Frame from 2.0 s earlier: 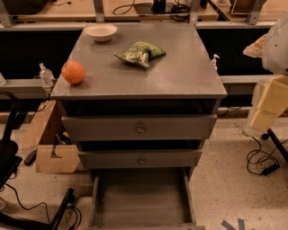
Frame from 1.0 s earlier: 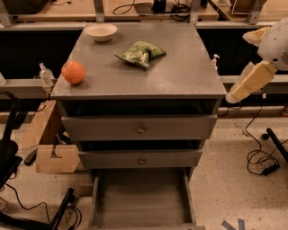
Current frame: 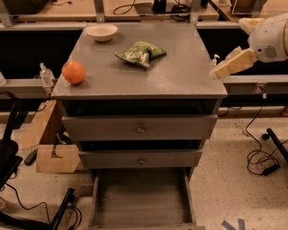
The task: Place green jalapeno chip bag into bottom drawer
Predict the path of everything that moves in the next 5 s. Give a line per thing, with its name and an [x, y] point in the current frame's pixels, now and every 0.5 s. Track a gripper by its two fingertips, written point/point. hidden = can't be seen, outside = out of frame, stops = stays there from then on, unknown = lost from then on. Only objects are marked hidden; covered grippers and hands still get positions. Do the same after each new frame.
green jalapeno chip bag: [140, 54] [140, 54] [140, 54] [140, 54] [140, 54] [140, 54] [140, 54] [138, 54] [133, 54] [132, 53] [131, 52]
robot gripper: [212, 75]/[241, 22] [203, 70]/[231, 20] [188, 60]/[213, 17] [174, 54]/[199, 17] [169, 53]/[195, 18] [156, 58]/[179, 25] [143, 63]/[163, 33] [134, 63]/[148, 40] [130, 59]/[138, 44] [130, 57]/[138, 43] [130, 55]/[138, 43]

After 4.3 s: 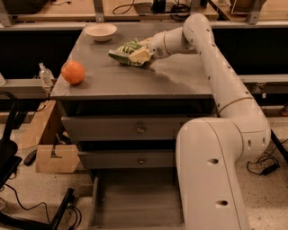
green jalapeno chip bag: [132, 53] [131, 52] [131, 52] [131, 52] [131, 52] [131, 51] [131, 48] [133, 25] [134, 13] [138, 12] [141, 10]
robot gripper: [130, 57]/[138, 44] [130, 56]/[138, 43] [130, 55]/[138, 43] [130, 55]/[138, 43] [130, 55]/[138, 43] [130, 53]/[137, 41] [130, 46]/[136, 35] [131, 19]/[136, 10] [132, 4]/[137, 0] [137, 3]/[143, 0] [143, 1]/[148, 0]

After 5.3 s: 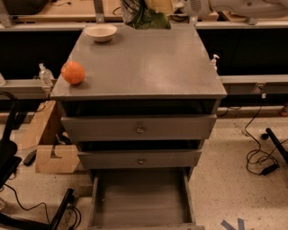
green jalapeno chip bag: [144, 9] [150, 64] [158, 109] [157, 112] [159, 123] [162, 141] [169, 163] [173, 171] [169, 173] [158, 183] [149, 192]
robot gripper: [147, 0]/[152, 0] [152, 57]/[157, 47] [161, 100]/[165, 91] [159, 104]/[164, 94] [162, 116]/[166, 107] [167, 136]/[171, 128] [174, 160]/[177, 153] [177, 169]/[180, 162] [174, 171]/[176, 164] [162, 181]/[164, 175] [152, 189]/[155, 184]

